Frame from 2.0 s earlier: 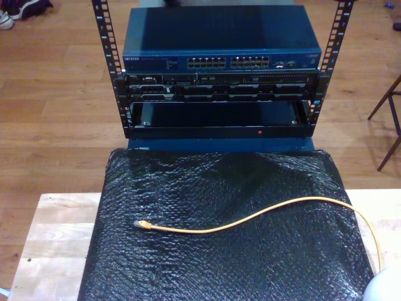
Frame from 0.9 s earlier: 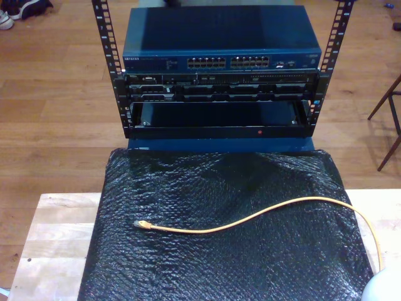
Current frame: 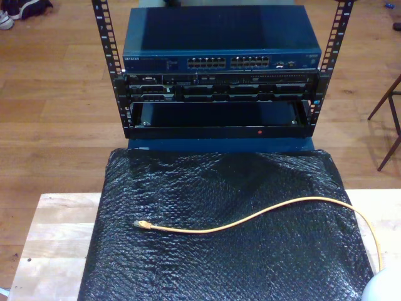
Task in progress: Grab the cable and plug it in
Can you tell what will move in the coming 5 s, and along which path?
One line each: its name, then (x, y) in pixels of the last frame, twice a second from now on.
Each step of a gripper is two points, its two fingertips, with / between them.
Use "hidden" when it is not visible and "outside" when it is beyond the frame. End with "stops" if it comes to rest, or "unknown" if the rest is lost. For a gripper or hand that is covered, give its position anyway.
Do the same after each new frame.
robot's left gripper: outside outside outside outside outside (18, 299)/outside (35, 292)/outside (35, 286)/outside (41, 283)/outside (45, 281)/outside (53, 280)/outside
robot's right gripper: outside outside outside outside outside outside outside (374, 200)/(371, 164) (315, 186)/(315, 149) (272, 192)/(271, 154) (242, 202)/(240, 165)

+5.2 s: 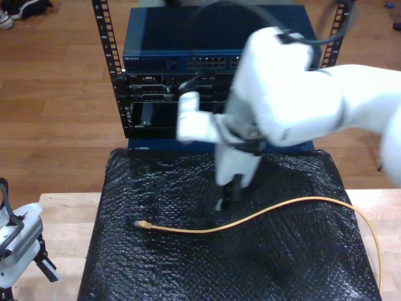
yellow ethernet cable: (276, 210) (276, 210) (276, 210) (276, 210) (276, 210) (276, 210) (276, 210) (276, 209) (276, 209) (282, 206) (298, 199)
robot's left gripper: (52, 278)/outside (49, 276)/outside (44, 284)/outside (44, 284)/outside (45, 285)/outside (45, 286)/outside (46, 286)/outside (46, 285)/outside (46, 285)/outside (47, 285)/outside (55, 271)/outside
robot's right gripper: (224, 206)/(223, 169) (184, 217)/(186, 181) (165, 228)/(170, 193) (152, 239)/(165, 205) (147, 236)/(158, 209) (152, 232)/(159, 212) (150, 231)/(156, 216) (152, 230)/(155, 222) (148, 228)/(151, 221) (155, 220)/(156, 215) (155, 205)/(156, 200)

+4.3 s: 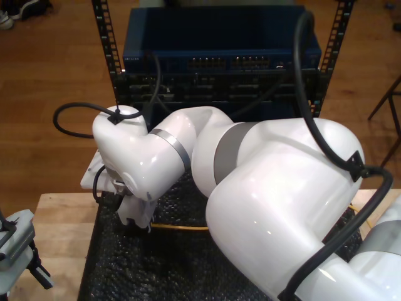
yellow ethernet cable: (276, 208) (292, 201) (308, 195) (324, 190) (340, 191) (338, 193) (332, 194) (326, 191) (319, 188) stops
robot's left gripper: (47, 286)/outside (51, 282)/outside (78, 257)/(60, 293) (122, 231)/(104, 265) (168, 182)/(154, 216) (206, 149)/(194, 185) (228, 134)/(213, 171) (227, 136)/(213, 172) (229, 137)/(216, 170) (230, 141)/(221, 164) (229, 143)/(223, 160)
robot's right gripper: (150, 226)/(152, 220) (152, 210)/(153, 205) (187, 186)/(187, 180) (223, 169)/(224, 163) (264, 164)/(265, 158) (272, 173)/(273, 167) (262, 171)/(263, 164) (258, 154)/(258, 148) (244, 149)/(244, 142) stops

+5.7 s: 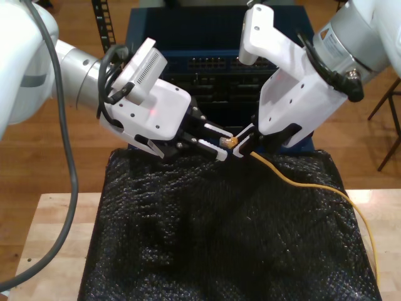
yellow ethernet cable: (316, 187) (316, 187) (316, 187) (316, 188) (316, 189) (310, 185) (304, 181) (298, 173) (297, 165) (295, 163) (294, 161)
robot's left gripper: (226, 143)/(222, 155) (225, 142)/(222, 152) (225, 144)/(222, 154) (225, 144)/(221, 154) (222, 148)/(221, 153) (222, 142)/(221, 146) (210, 139)/(209, 143) (206, 125)/(205, 128) (200, 118)/(198, 120) (192, 114)/(188, 115) (188, 106)/(184, 107)
robot's right gripper: (244, 150)/(245, 144) (244, 150)/(244, 144) (243, 151)/(243, 145) (242, 150)/(243, 144) (240, 154)/(242, 144) (246, 163)/(246, 122) (255, 146)/(249, 98) (263, 132)/(254, 69) (251, 129)/(243, 60) (228, 134)/(217, 64) (210, 141)/(194, 68)

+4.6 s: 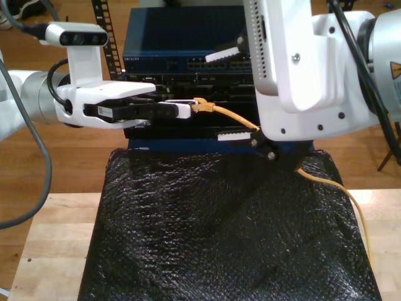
yellow ethernet cable: (294, 164) (294, 161) (292, 164) (290, 165) (290, 164) (291, 162) (293, 159) (294, 158) (294, 157) (298, 154) (304, 152)
robot's left gripper: (191, 115)/(187, 116) (188, 107)/(184, 108) (184, 111)/(179, 112) (180, 108)/(174, 108) stops
robot's right gripper: (228, 133)/(216, 62) (206, 141)/(191, 68) (205, 129)/(194, 66) (201, 119)/(194, 76) (199, 114)/(194, 81) (199, 111)/(194, 82) (198, 110)/(194, 85) (197, 109)/(193, 85) (197, 108)/(193, 86) (196, 106)/(193, 88) (197, 98)/(196, 88)

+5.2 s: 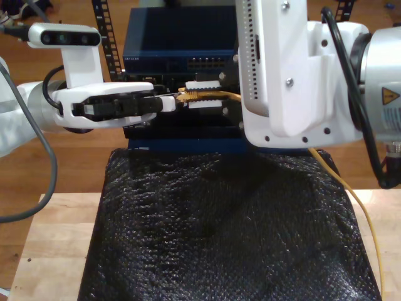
yellow ethernet cable: (307, 150) (307, 150) (307, 149) (334, 145) (367, 139) (381, 141) (383, 144) (381, 147) (379, 150) (378, 153) (378, 155)
robot's left gripper: (177, 109)/(172, 109) (181, 105)/(156, 108) (189, 96)/(140, 103) (174, 80)/(145, 86) (157, 107)/(147, 116) (106, 152)/(97, 179) (30, 204)/(4, 247) outside outside outside outside
robot's right gripper: (198, 99)/(197, 89) (196, 99)/(196, 89) (196, 96)/(196, 86) (251, 66)/(252, 58) (317, 49)/(320, 42) (332, 52)/(335, 45) (329, 59)/(331, 53) (325, 67)/(327, 61) (323, 72)/(325, 66) (323, 77)/(325, 71) (323, 79)/(325, 73)

